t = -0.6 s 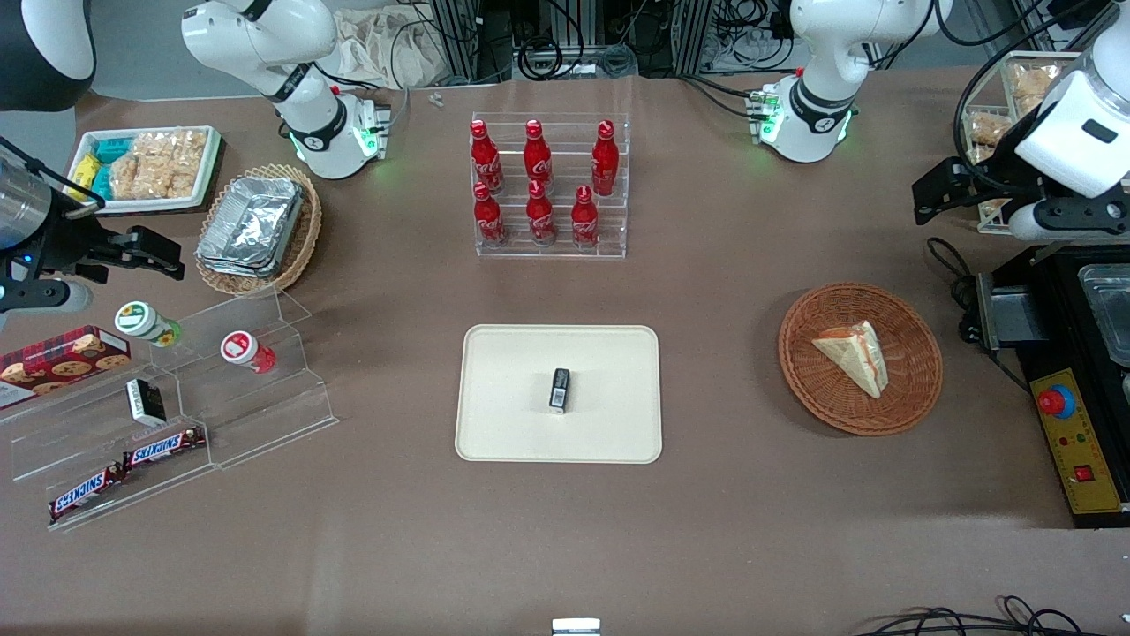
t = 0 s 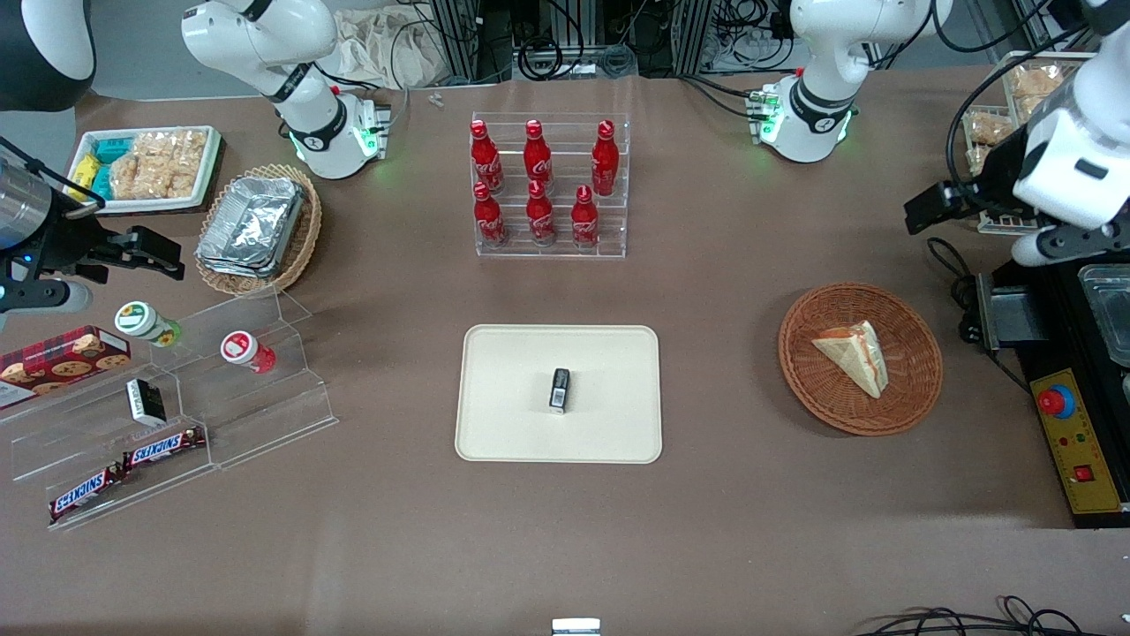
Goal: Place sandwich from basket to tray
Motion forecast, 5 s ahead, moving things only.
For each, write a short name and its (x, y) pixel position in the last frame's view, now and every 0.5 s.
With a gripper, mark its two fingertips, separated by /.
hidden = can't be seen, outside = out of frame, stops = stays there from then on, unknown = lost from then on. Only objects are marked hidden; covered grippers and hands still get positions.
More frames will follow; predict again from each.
wrapped triangular sandwich: (855, 355) (855, 355) (855, 355) (857, 355) (864, 350) (832, 337) (736, 357) (648, 378) (632, 394) stops
gripper: (914, 240)/(985, 224) (893, 313)/(943, 287) (858, 348)/(894, 318) (841, 361)/(865, 338) (865, 347)/(874, 338) (807, 309)/(819, 303) (678, 320)/(689, 318) (637, 348)/(648, 348) (625, 377)/(644, 378) (612, 383)/(661, 384) (678, 345)/(739, 340)

